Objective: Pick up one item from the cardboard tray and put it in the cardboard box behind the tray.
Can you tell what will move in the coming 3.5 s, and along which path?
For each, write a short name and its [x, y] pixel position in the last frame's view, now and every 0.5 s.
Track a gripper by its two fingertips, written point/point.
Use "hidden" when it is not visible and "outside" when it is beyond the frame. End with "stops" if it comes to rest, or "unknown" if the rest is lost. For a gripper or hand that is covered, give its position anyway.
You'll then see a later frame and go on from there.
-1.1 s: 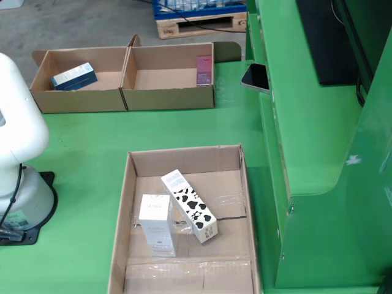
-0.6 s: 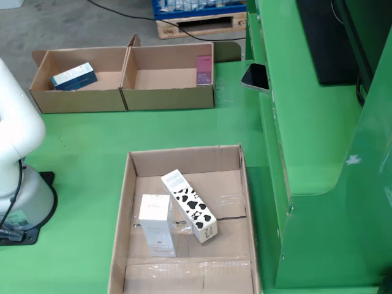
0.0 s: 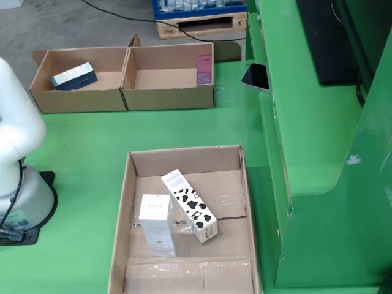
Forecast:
robot's right gripper: outside outside outside outside outside outside outside [2, 27]/outside

